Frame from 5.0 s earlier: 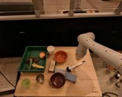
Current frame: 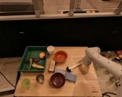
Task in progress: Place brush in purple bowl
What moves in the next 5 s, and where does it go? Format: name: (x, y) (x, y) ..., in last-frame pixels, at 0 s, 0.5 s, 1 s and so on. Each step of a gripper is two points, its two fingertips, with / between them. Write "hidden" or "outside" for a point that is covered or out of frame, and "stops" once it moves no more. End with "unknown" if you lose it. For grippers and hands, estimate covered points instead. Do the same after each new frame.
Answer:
white dish brush: (75, 66) (75, 66) (75, 66) (75, 66) (75, 66) (75, 67) (75, 68) (76, 69) (75, 69) (72, 67) (71, 66)
robot's right gripper: (86, 73)/(79, 63) (86, 73)/(79, 63) (86, 73)/(79, 63) (86, 73)/(79, 64) (86, 73)/(80, 64) (86, 73)/(79, 64) (84, 72)/(79, 66) (82, 69)/(81, 68) (81, 68)/(80, 67) (77, 65)/(77, 65) (78, 63)/(77, 63)

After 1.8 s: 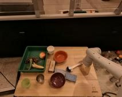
white dish brush: (75, 66) (75, 66) (75, 67) (76, 69) (76, 70) (73, 68) (71, 66) (71, 65) (70, 64) (70, 63) (70, 63)
robot's right gripper: (86, 73)/(80, 64) (86, 73)/(79, 64) (85, 73)/(79, 64) (83, 69)/(80, 67) (82, 69)/(82, 68) (77, 66)/(77, 65) (78, 64)/(77, 64) (78, 62)/(77, 62) (77, 61)/(76, 61) (76, 61)/(75, 60) (76, 60)/(75, 59)

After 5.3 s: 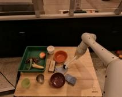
white dish brush: (70, 62) (68, 62) (68, 60) (67, 63) (66, 66) (64, 69) (63, 72) (62, 75) (60, 77) (60, 77) (60, 76)
robot's right gripper: (76, 59)/(75, 59) (75, 58)/(74, 57) (74, 56)/(74, 56) (74, 57)/(73, 57) (71, 60)/(70, 59) (69, 62)/(68, 62) (67, 66)/(67, 65) (66, 69)/(65, 69) (65, 71)/(64, 70) (69, 72)/(60, 69) (71, 72)/(58, 68)

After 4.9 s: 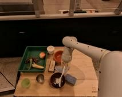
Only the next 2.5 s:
white dish brush: (60, 77) (59, 69) (62, 71) stops

